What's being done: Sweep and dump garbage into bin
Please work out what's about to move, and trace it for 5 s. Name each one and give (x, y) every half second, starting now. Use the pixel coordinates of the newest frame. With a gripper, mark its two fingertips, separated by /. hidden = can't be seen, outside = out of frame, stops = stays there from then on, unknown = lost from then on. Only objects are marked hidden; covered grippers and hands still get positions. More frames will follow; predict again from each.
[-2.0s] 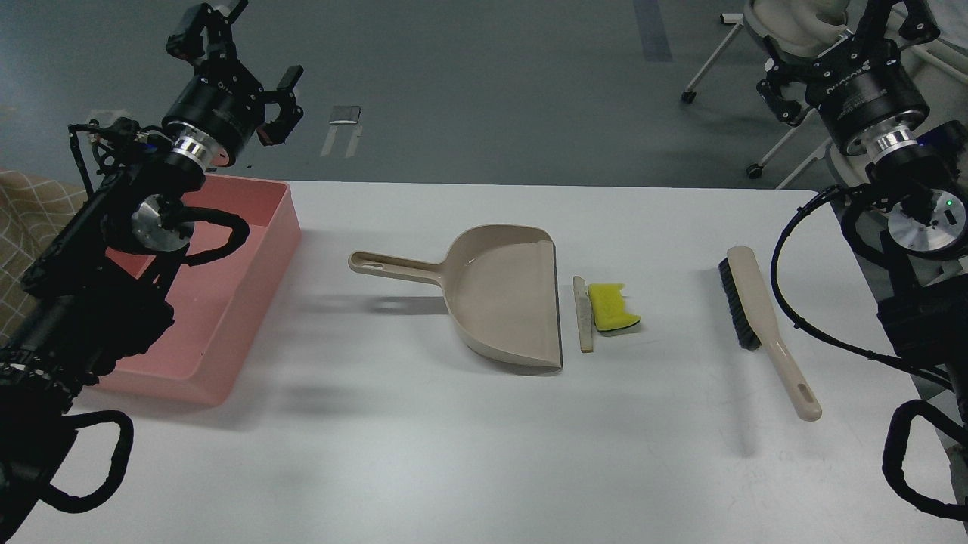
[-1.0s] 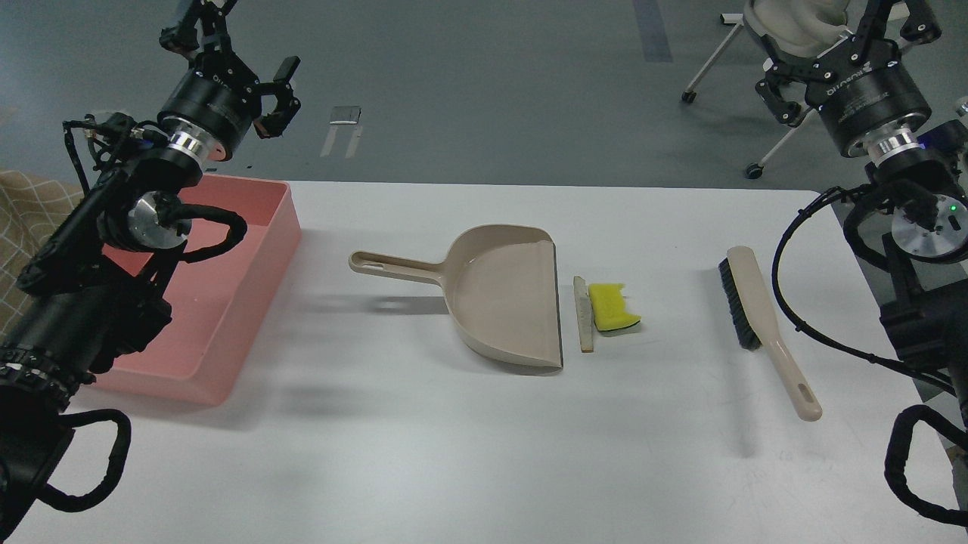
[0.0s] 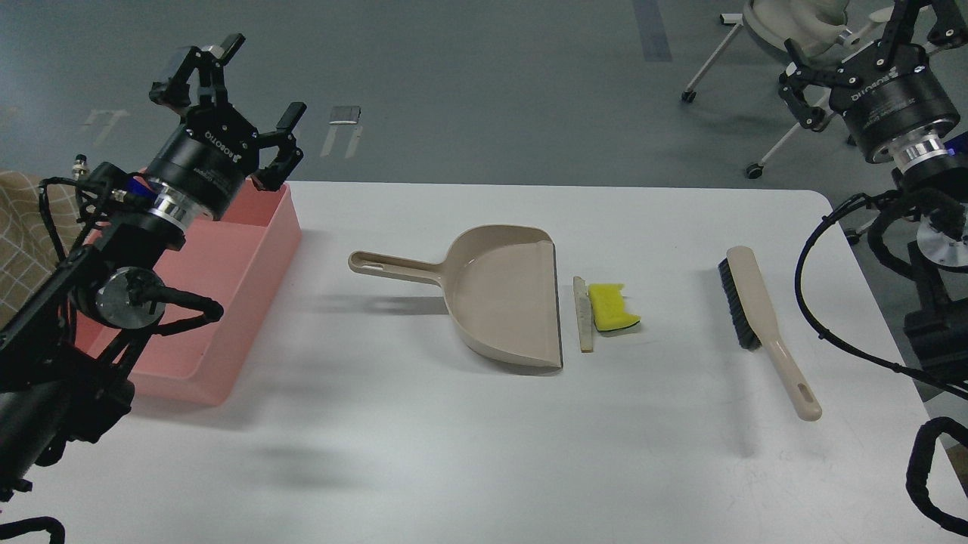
robot's left gripper: (239, 41)/(297, 103) (264, 154)/(319, 209) (324, 226)/(354, 273) (373, 244)/(395, 291) (408, 251)/(417, 284) (418, 254)/(423, 287) (397, 250)/(401, 282) (390, 243)/(393, 272) (392, 241)/(394, 267) (396, 241)/(397, 269) (400, 244)/(400, 249)
robot's right gripper: outside/(796, 36) outside/(803, 45) outside/(802, 59) (898, 2)/(811, 63) (914, 12)/(825, 71) (920, 18)/(831, 77) (921, 17)/(832, 76) (925, 19)/(835, 77) (926, 26)/(837, 83) stops

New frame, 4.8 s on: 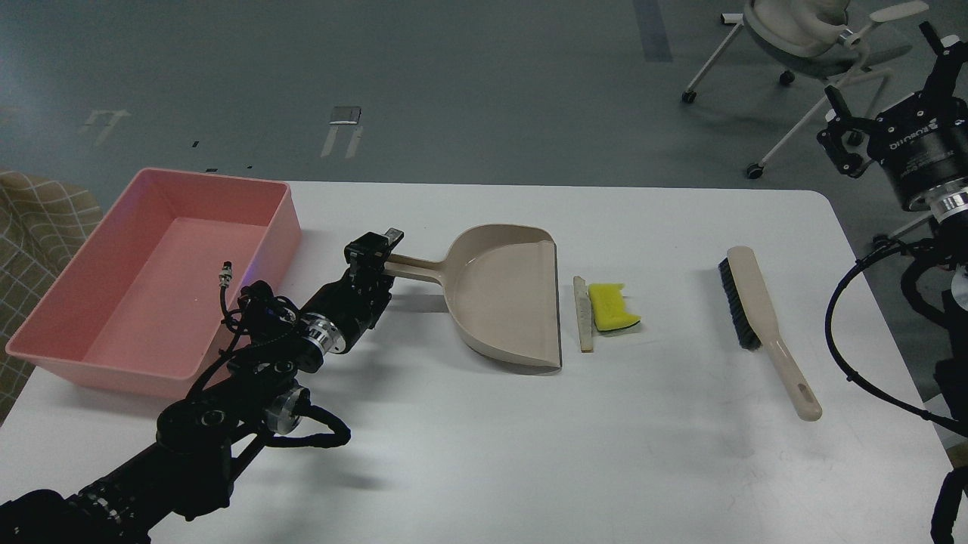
beige dustpan: (490, 292) (502, 268) (504, 260) (495, 269) (492, 273) (491, 276) (491, 279) stops
robot's left gripper: (398, 238)/(400, 257) (404, 243)/(404, 243) (406, 222)/(406, 222) (401, 224)/(401, 224) (396, 231)/(396, 231) (398, 234)/(398, 234) (398, 236)/(398, 236) (394, 238)/(394, 238) stops
robot's right gripper: (927, 26)/(837, 83) (925, 29)/(837, 86) outside/(895, 79) outside/(953, 176) (937, 132)/outside (805, 291)/(860, 313) (785, 342)/(843, 357) (761, 352)/(809, 364) (755, 349)/(791, 360) (752, 354)/(761, 357) (751, 355)/(751, 355)

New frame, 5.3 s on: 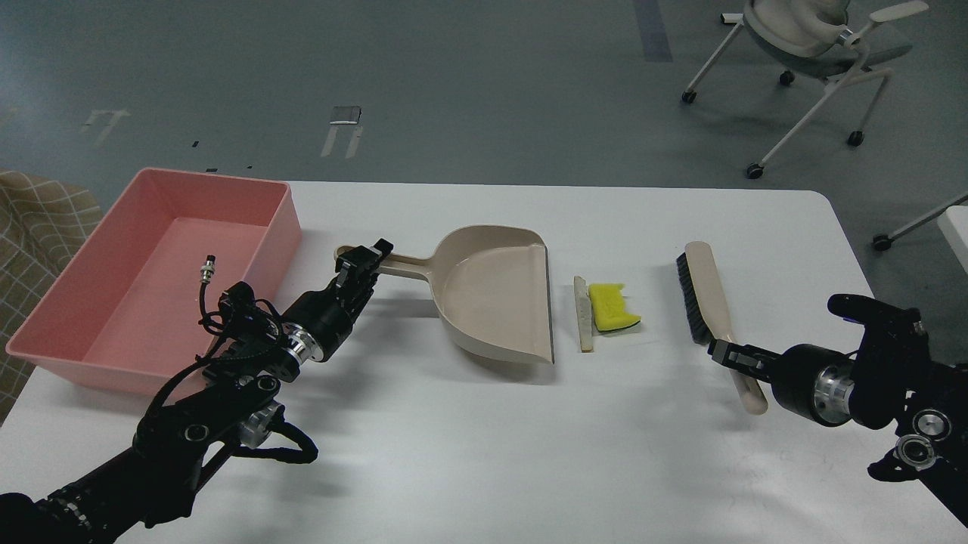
beige dustpan: (478, 290) (484, 307) (486, 307) (486, 305) (487, 295) (489, 274) (486, 253) (483, 233) (480, 219) (475, 191) (404, 171)
beige hand brush with black bristles: (715, 317) (669, 321) (608, 322) (561, 306) (582, 267) (720, 279) (783, 309) (782, 325) stops
yellow sponge piece: (611, 308) (605, 308) (575, 304) (531, 304) (498, 292) (502, 272) (500, 252) (496, 230) (494, 216) (489, 188) (419, 168)
triangular bread slice: (582, 313) (577, 312) (549, 308) (509, 309) (475, 300) (478, 282) (475, 263) (472, 244) (469, 230) (463, 205) (394, 185)
robot's left gripper: (386, 251)/(386, 251) (395, 267)/(395, 267) (395, 263)/(395, 263) (393, 263)/(393, 263) (391, 258)/(391, 258) (394, 241)/(394, 241) (389, 215)/(389, 215) (384, 200)/(384, 200) (383, 195)/(383, 195) (370, 163)/(370, 163) (296, 141)/(296, 141)
robot's right gripper: (717, 350)/(717, 350) (669, 355)/(669, 355) (615, 357)/(615, 357) (557, 353)/(557, 353) (568, 299)/(568, 299) (738, 311)/(738, 311) (786, 344)/(786, 344) (772, 356)/(791, 362) (772, 342)/(805, 353) (825, 219)/(866, 255) (844, 146)/(832, 206)

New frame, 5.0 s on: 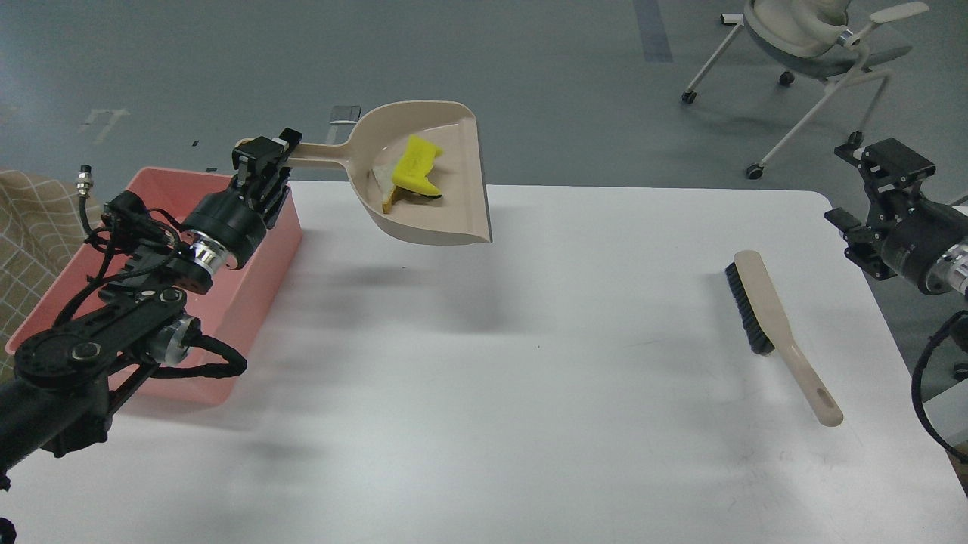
beige dustpan: (402, 171) (336, 154) (259, 161) (204, 170) (147, 196) (111, 215) (97, 216) (186, 171) (283, 124) (400, 155) (455, 226)
yellow sponge piece: (417, 168) (351, 150) (275, 158) (223, 167) (170, 192) (159, 219) (226, 268) (238, 284) (236, 290) stops
triangular bread slice: (392, 184) (324, 171) (247, 179) (195, 187) (139, 207) (122, 228) (181, 246) (204, 268) (217, 289) stops
robot's left gripper: (293, 140)/(293, 140) (206, 129)/(206, 129) (131, 148)/(131, 148) (56, 163)/(56, 163) outside outside outside outside outside (324, 108)/(324, 108) (423, 211)/(423, 213)
robot's right gripper: (845, 146)/(831, 206) (881, 146)/(837, 208) (944, 61)/(868, 123) (916, 72)/(843, 130) (920, 71)/(846, 130) (922, 72)/(847, 132) (922, 71)/(847, 131) (920, 73)/(846, 133) (924, 44)/(845, 107) (931, 35)/(850, 99) (936, 24)/(853, 89)

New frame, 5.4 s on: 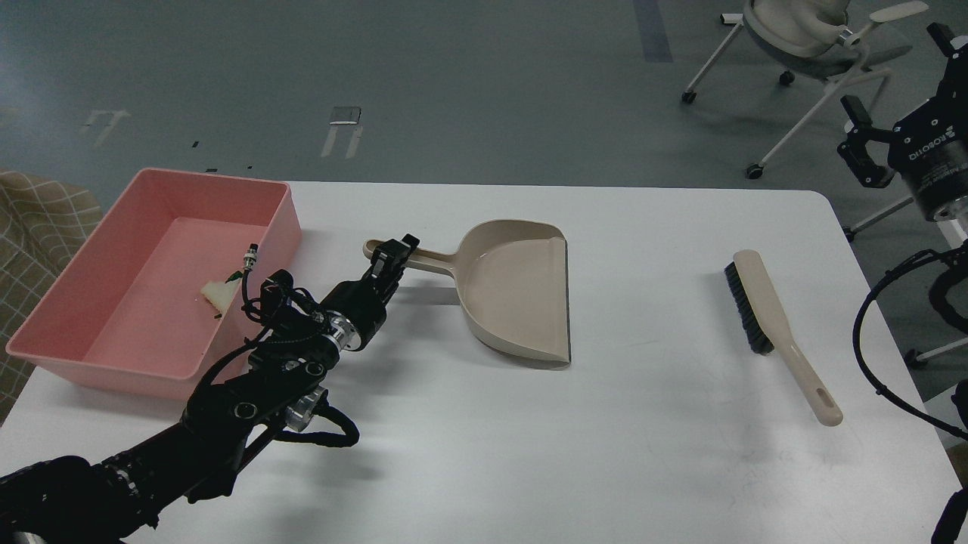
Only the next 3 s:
robot's left gripper: (412, 247)/(411, 249) (397, 236)/(388, 273) (383, 211)/(375, 251) (323, 177)/(314, 217) (228, 24)/(249, 81) outside/(201, 41) (106, 4)/(189, 58)
robot's right gripper: (937, 26)/(854, 91) (932, 32)/(850, 97) (934, 46)/(853, 108) (933, 49)/(852, 112) outside/(885, 78) outside/(926, 53) outside/(931, 62)

